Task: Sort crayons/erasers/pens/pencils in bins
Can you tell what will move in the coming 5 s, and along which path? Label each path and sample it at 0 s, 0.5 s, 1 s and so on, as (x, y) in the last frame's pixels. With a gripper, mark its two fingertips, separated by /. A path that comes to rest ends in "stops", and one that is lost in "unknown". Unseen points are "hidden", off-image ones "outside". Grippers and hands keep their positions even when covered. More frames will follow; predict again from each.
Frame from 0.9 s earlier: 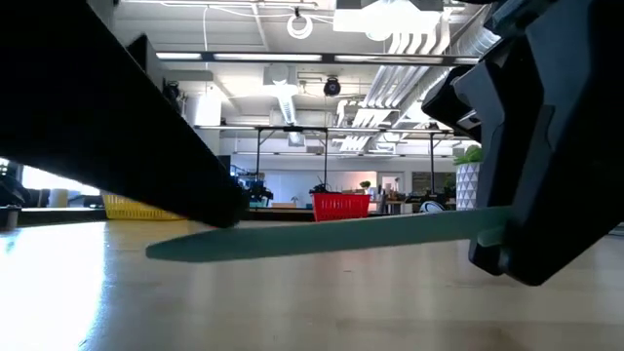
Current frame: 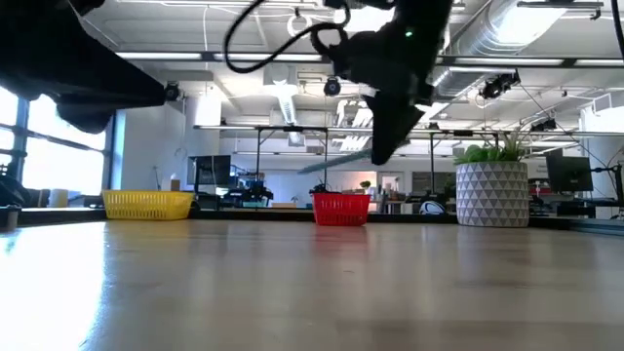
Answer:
green plastic knife: (352, 158) (347, 172) (345, 191) hidden hidden hidden hidden hidden hidden hidden hidden
robot's left gripper: (166, 92)/(163, 87) (201, 108)/(201, 108) (232, 86)/(232, 86) (239, 78)/(239, 78) (212, 93)/(212, 93) (220, 85)/(220, 85) (215, 90)/(215, 90) (206, 84)/(206, 84) (196, 81)/(196, 81) (182, 79)/(182, 79) (170, 79)/(170, 79)
robot's right gripper: (381, 167)/(382, 167) (347, 172)/(349, 172) (346, 194)/(348, 194) (345, 192)/(354, 193) (305, 147)/(306, 147) (270, 116)/(270, 116) (349, 107)/(349, 107) (428, 97)/(428, 97) (452, 95)/(452, 95) (461, 93)/(461, 93) (461, 99)/(461, 99)

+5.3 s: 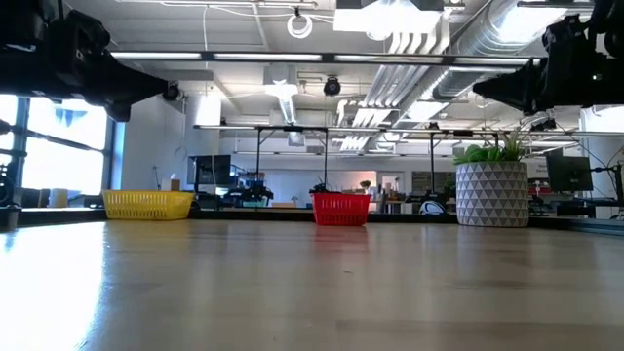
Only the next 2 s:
robot's right gripper: (471, 88)/(471, 88) (472, 107)/(472, 107) stops

